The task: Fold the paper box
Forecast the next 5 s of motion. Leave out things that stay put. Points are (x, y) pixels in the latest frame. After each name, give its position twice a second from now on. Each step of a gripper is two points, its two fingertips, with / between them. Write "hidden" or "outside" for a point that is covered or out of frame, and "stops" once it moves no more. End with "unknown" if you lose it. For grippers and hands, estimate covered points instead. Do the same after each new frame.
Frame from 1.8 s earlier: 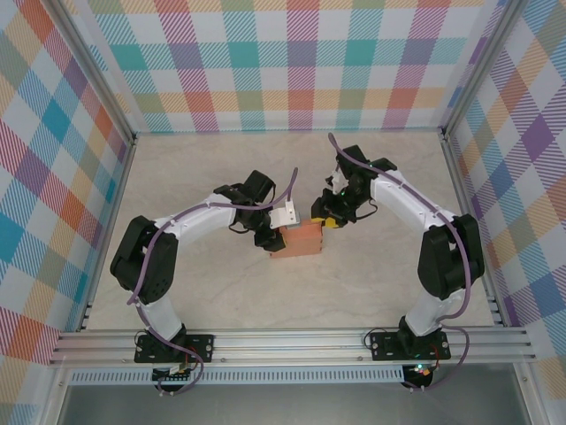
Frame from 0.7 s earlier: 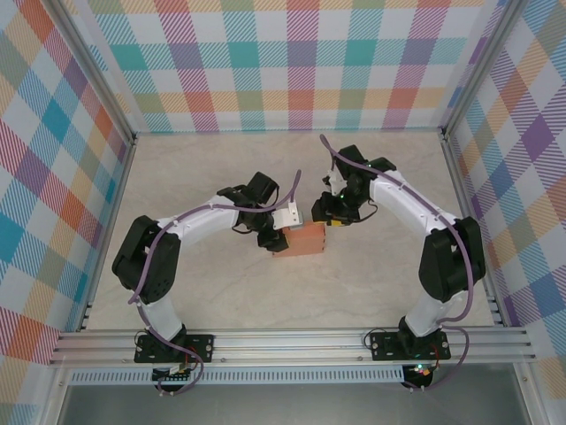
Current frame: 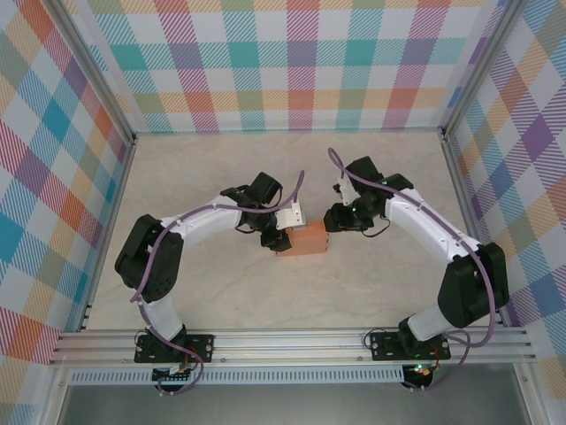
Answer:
robot's left gripper: (289, 233)/(291, 246) (290, 233)/(291, 245) (292, 231)/(294, 244) (293, 231)/(295, 244) (294, 231)/(296, 246) (276, 200)/(287, 229) (240, 212)/(263, 218) (247, 220)/(266, 217) (260, 227)/(280, 213) (236, 210)/(251, 198) (234, 221)/(250, 210)
robot's right gripper: (328, 228)/(341, 228) (333, 204)/(358, 222) (329, 208)/(335, 241) (324, 218)/(329, 244) (325, 225)/(328, 241) (324, 221)/(327, 239) (321, 212)/(328, 240) (326, 204)/(348, 228) (328, 213)/(350, 209) (303, 227)/(304, 203) (300, 228)/(297, 213)

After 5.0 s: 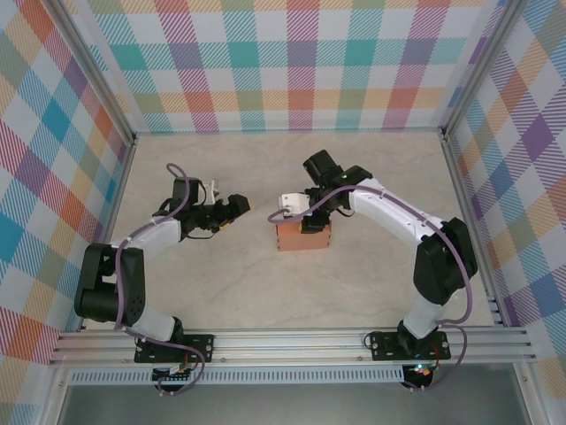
salmon-pink paper box: (303, 235) (304, 235) (304, 236) (305, 236) (306, 235) (308, 234) (311, 233) (312, 233) stops
robot's left gripper: (234, 219)/(250, 208) (241, 227)/(256, 217) (256, 242)/(272, 234) (258, 240)/(275, 233) (252, 237)/(270, 239) (268, 226)/(283, 244) (278, 227)/(289, 245) (279, 232)/(287, 246) (273, 227)/(288, 244) (284, 224)/(294, 236) (288, 229)/(297, 240)
robot's right gripper: (301, 228)/(298, 211) (300, 229)/(299, 219) (300, 226)/(299, 220) (301, 226)/(299, 219) (301, 226)/(300, 221) (304, 225)/(304, 220) (306, 223)/(306, 219) (307, 223)/(307, 219) (310, 223)/(310, 220) stops

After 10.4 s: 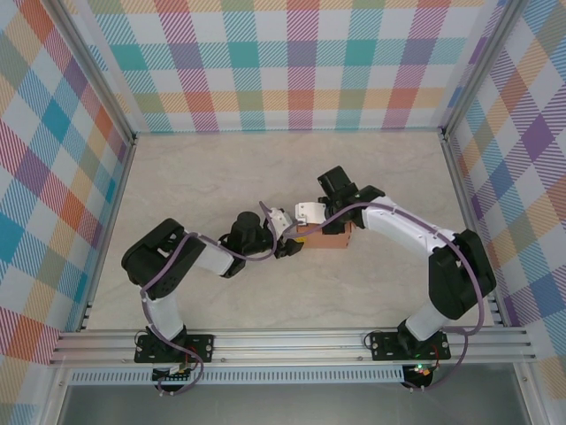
robot's left gripper: (295, 222)/(305, 236) (299, 223)/(307, 239) (303, 223)/(309, 239) (305, 223)/(311, 240) stops
robot's right gripper: (319, 221)/(319, 219) (320, 224)/(320, 222) (320, 225)/(320, 223) (320, 226)/(320, 224) (323, 229)/(322, 217) (348, 212)/(356, 198) (364, 207)/(371, 205) (357, 208)/(365, 209) (352, 211)/(359, 214) stops

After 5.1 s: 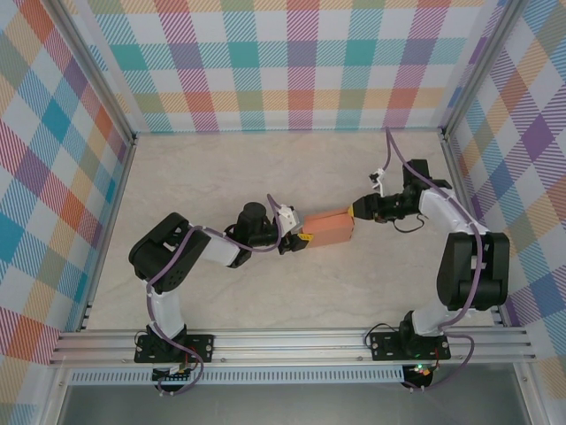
robot's left gripper: (308, 224)/(313, 236) (309, 224)/(313, 236) (309, 224)/(313, 236) (309, 223)/(313, 235) (308, 221)/(313, 233) (312, 228)/(317, 240) (310, 225)/(316, 237) (310, 225)/(316, 237) (311, 224)/(317, 236) (310, 224)/(316, 239) (296, 218)/(304, 234)
robot's right gripper: (348, 213)/(355, 214) (354, 196)/(364, 202) (353, 203)/(360, 217) (350, 205)/(358, 217) (355, 207)/(369, 213) (332, 233)/(352, 224) (333, 210)/(349, 240) (337, 214)/(346, 243) (337, 215)/(344, 235) (342, 220)/(346, 233) (343, 220)/(347, 231)

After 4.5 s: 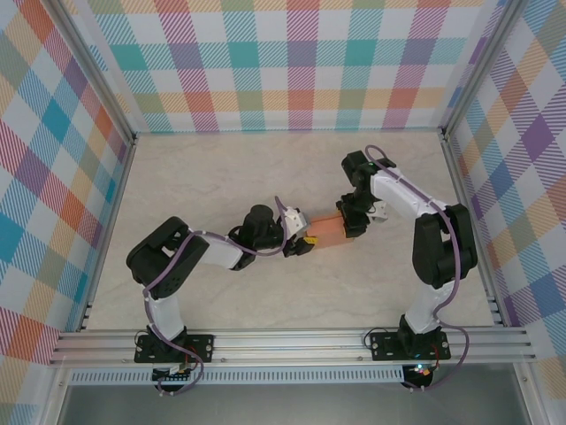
robot's left gripper: (310, 224)/(316, 239) (297, 218)/(304, 234) (291, 211)/(299, 224) (298, 210)/(306, 224) (301, 215)/(308, 228) (302, 221)/(308, 234) (302, 220)/(308, 234) (304, 214)/(309, 228) (307, 216)/(311, 230) (306, 225)/(310, 239) (306, 219)/(310, 233)

